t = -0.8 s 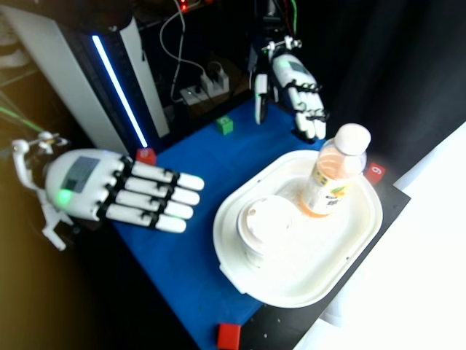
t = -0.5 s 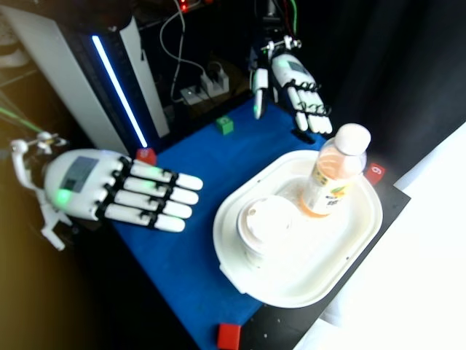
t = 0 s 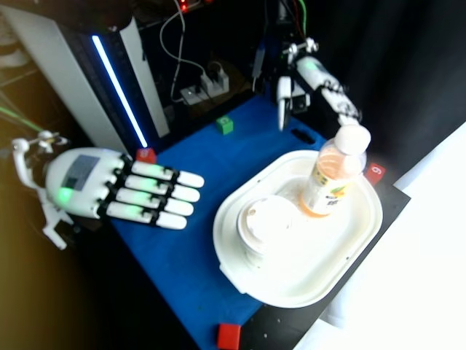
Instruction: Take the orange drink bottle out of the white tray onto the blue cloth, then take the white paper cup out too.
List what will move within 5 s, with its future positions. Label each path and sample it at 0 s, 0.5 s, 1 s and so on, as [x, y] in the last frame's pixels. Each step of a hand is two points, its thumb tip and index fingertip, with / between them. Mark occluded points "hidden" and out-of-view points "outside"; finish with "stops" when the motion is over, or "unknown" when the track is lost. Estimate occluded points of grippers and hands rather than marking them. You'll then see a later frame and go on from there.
orange drink bottle: [333, 173] [333, 173] [331, 174] [329, 176] [319, 132] [253, 82] [254, 105] [257, 116] [262, 112] [266, 110] [266, 110]
left robot hand: [149, 180]/[202, 182] [149, 182]/[201, 184] [149, 181]/[201, 183] [149, 180]/[202, 182] [149, 181]/[202, 183] [150, 180]/[202, 182] [149, 181]/[202, 184] [158, 181]/[212, 182] [197, 179]/[257, 173] [243, 190]/[315, 177] [249, 217]/[332, 217]
right robot hand: [282, 129]/[348, 131] [293, 160]/[374, 180] [294, 171]/[362, 187] [296, 182]/[349, 194] [282, 151]/[336, 160] [243, 95]/[267, 106] [240, 112]/[278, 131] [245, 113]/[291, 129] [258, 106]/[320, 115] [267, 101]/[337, 104] [267, 101]/[339, 106]

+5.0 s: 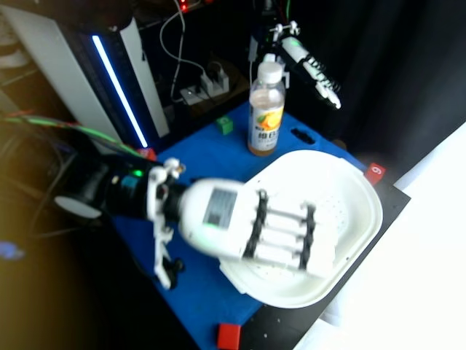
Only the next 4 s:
left robot hand: [249, 217]/[332, 217] [246, 221]/[315, 230] [235, 209]/[301, 214] [193, 168]/[251, 158] [163, 146]/[215, 130] [164, 154]/[219, 141] [160, 143]/[218, 122] [132, 137]/[195, 112] [109, 146]/[178, 125]
right robot hand: [267, 101]/[339, 106] [268, 102]/[341, 106] [269, 102]/[342, 105] [270, 101]/[343, 102] [270, 100]/[345, 100] [271, 100]/[346, 98] [272, 99]/[346, 96] [273, 95]/[350, 91] [275, 89]/[355, 84]

